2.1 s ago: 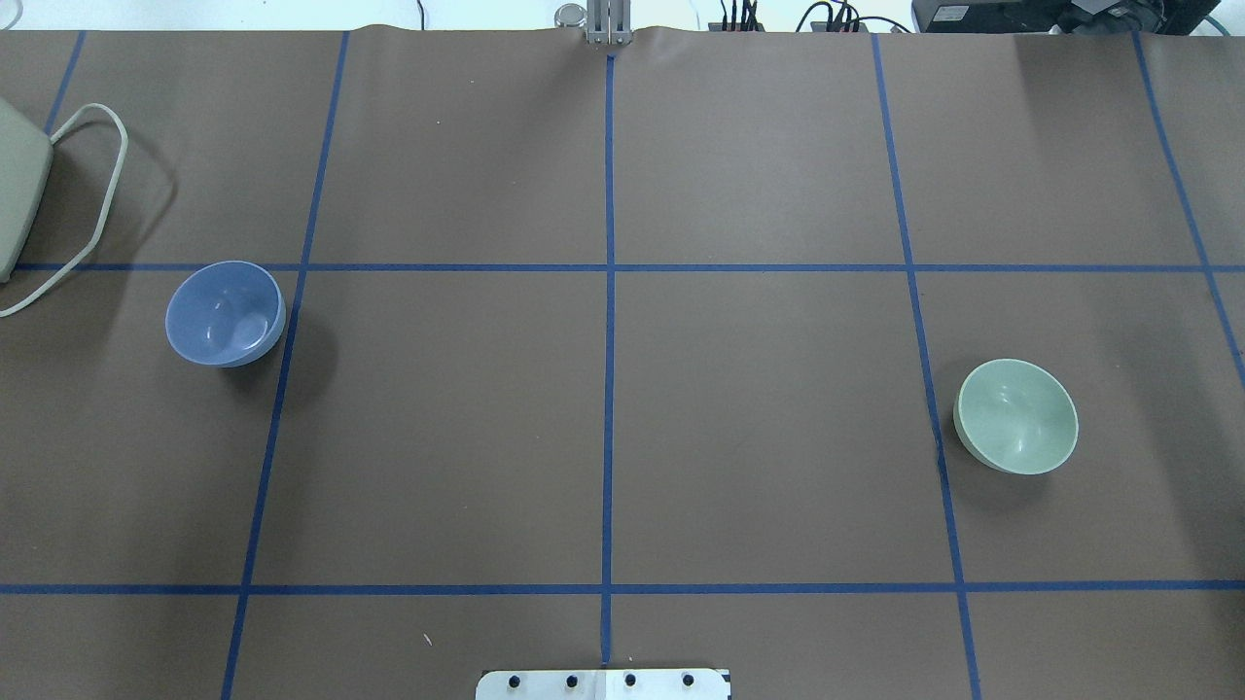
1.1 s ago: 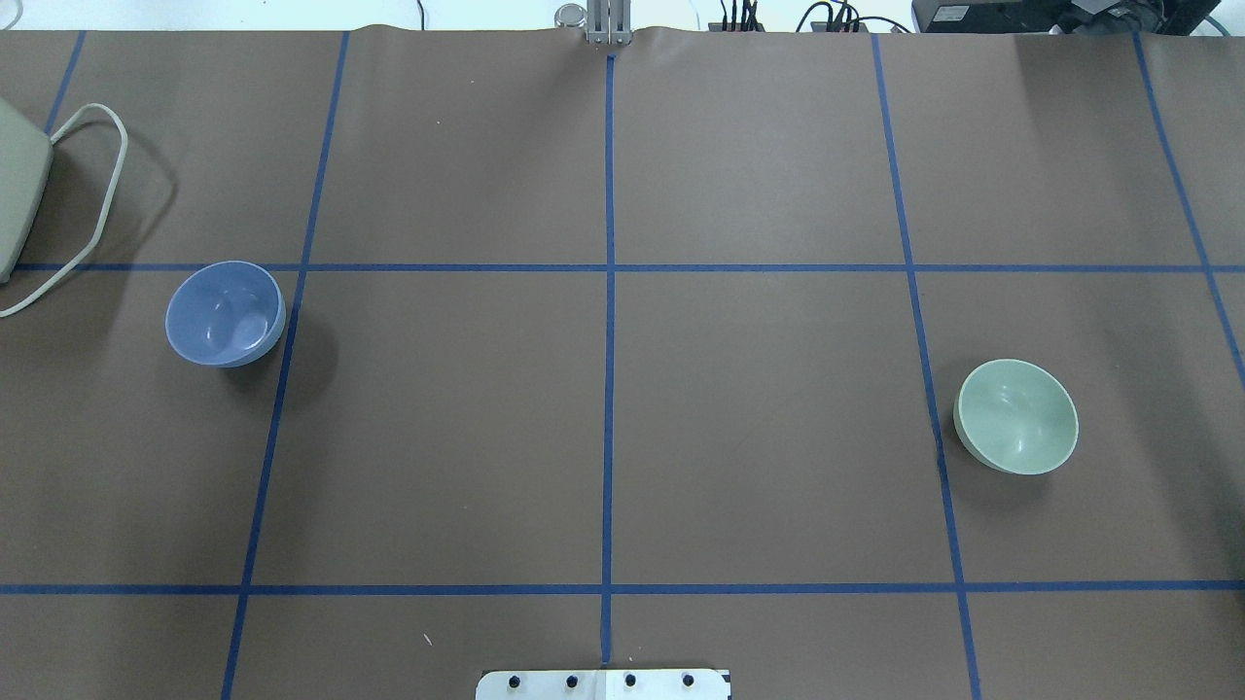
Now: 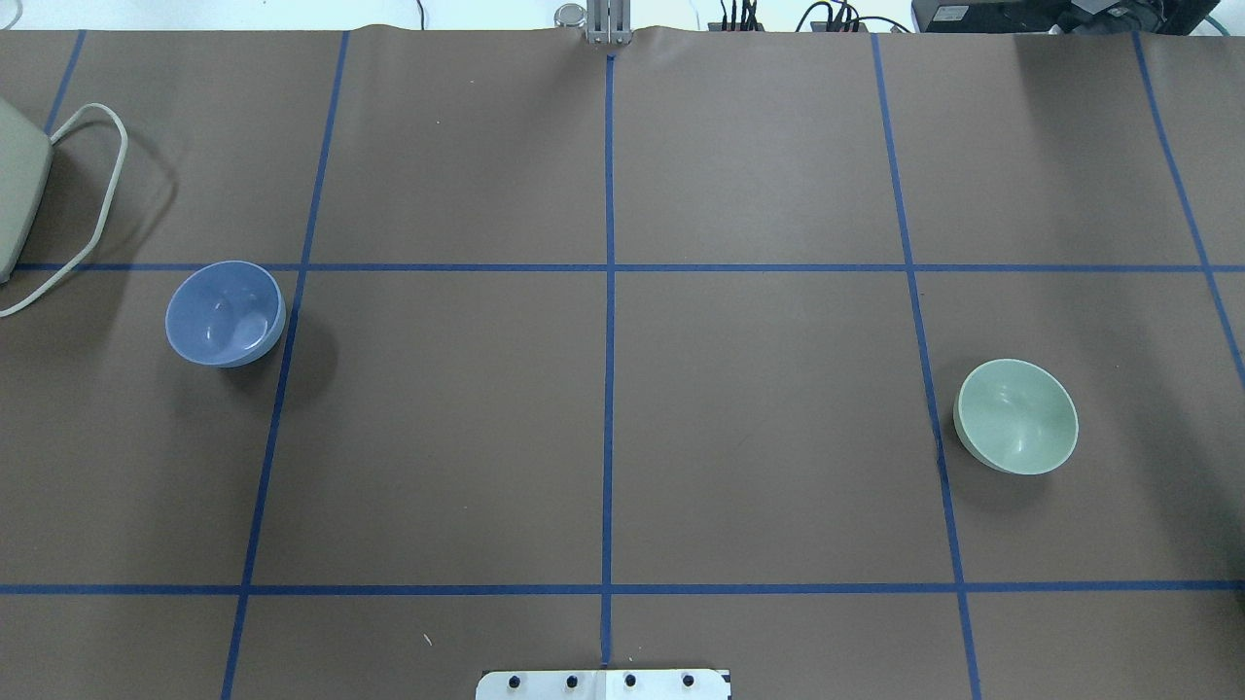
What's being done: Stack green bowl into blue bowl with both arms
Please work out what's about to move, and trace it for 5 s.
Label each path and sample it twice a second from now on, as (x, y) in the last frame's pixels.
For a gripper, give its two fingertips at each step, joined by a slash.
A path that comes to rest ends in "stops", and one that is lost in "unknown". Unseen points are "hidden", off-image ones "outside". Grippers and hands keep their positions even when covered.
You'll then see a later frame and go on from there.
blue bowl: (226, 313) (226, 313) (230, 312) (237, 311) (312, 285) (444, 297) (587, 355) (608, 374) (613, 385) stops
robot's left gripper: outside (54, 280)/(122, 292) (142, 296)/(201, 306) (194, 304)/(200, 305) (271, 279)/(274, 279) (455, 319)/(458, 319) (550, 359)/(554, 360) (562, 378)/(565, 378) (545, 370)/(581, 372) (432, 319)/(512, 329) (111, 190)/(196, 216)
robot's right gripper: outside (1221, 248)/outside (1220, 250)/outside (1220, 250)/outside (1219, 250)/outside (1219, 250)/outside (1220, 250)/outside (1219, 250)/outside (1219, 250)/outside (1200, 251)/outside (1110, 296)/(1182, 292)

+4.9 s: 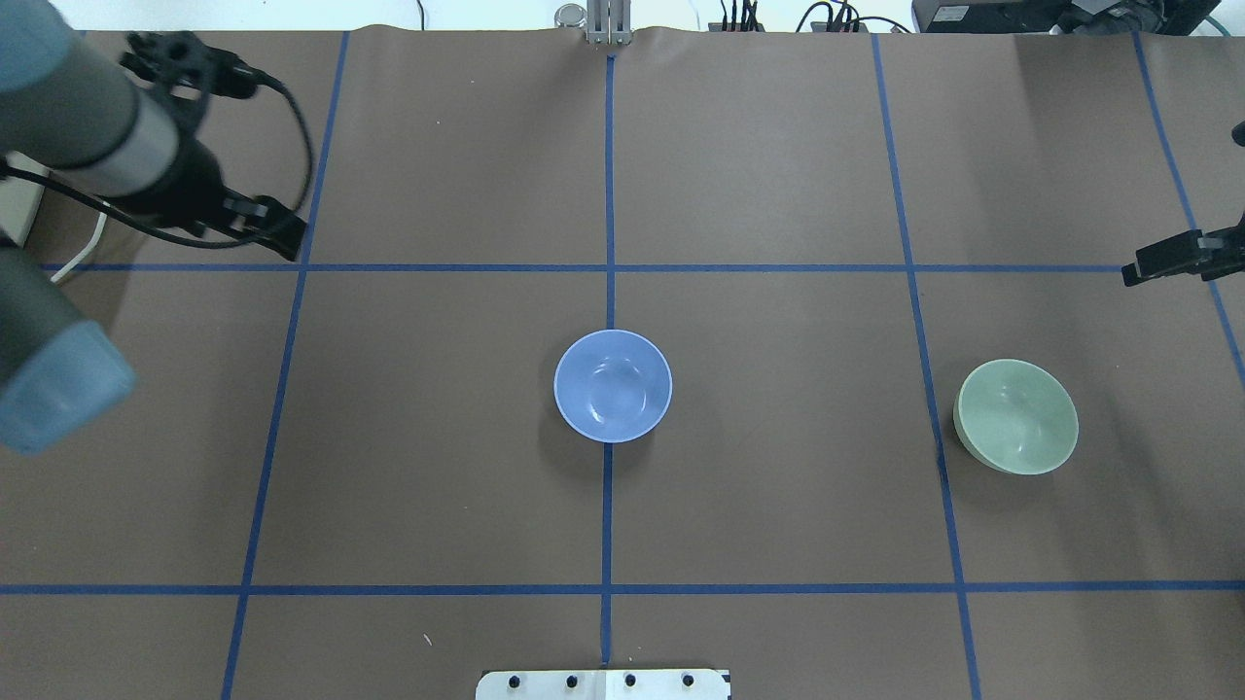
pale green bowl: (1015, 416) (1015, 416) (1015, 416) (1015, 416) (930, 371) (840, 324) (741, 293) (607, 348) (611, 375) stops
robot's left gripper: (218, 233)/(302, 255) outside outside outside outside outside stops
robot's right gripper: (1130, 277)/(1201, 272) (1075, 350)/(1148, 343) (1041, 407)/(1110, 396) (1038, 423)/(1080, 415) (1055, 416)/(1059, 416) (980, 340)/(984, 340) (781, 300)/(785, 301) (666, 360)/(670, 361) (666, 388)/(670, 389) (666, 394)/(670, 395) (655, 378)/(675, 382)

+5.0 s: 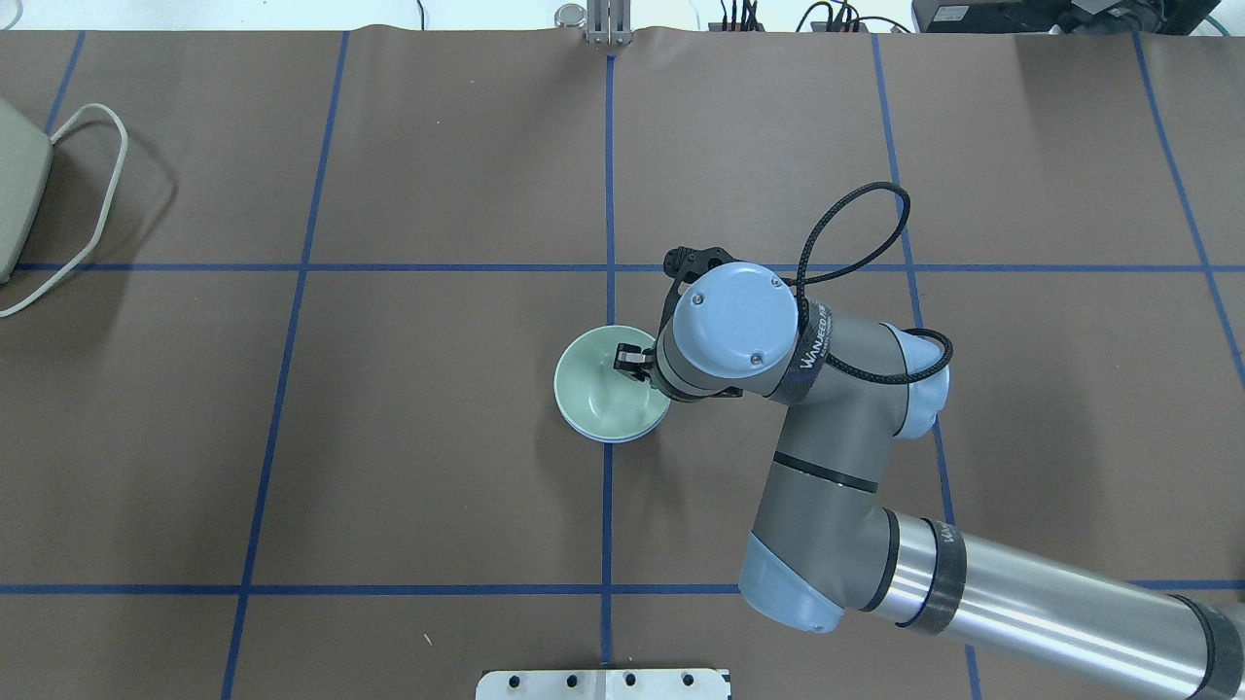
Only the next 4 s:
robot's right gripper: (655, 378)/(675, 382) (707, 267)/(774, 280) (921, 183)/(997, 184) (1142, 224)/(1220, 218) outside outside outside stops

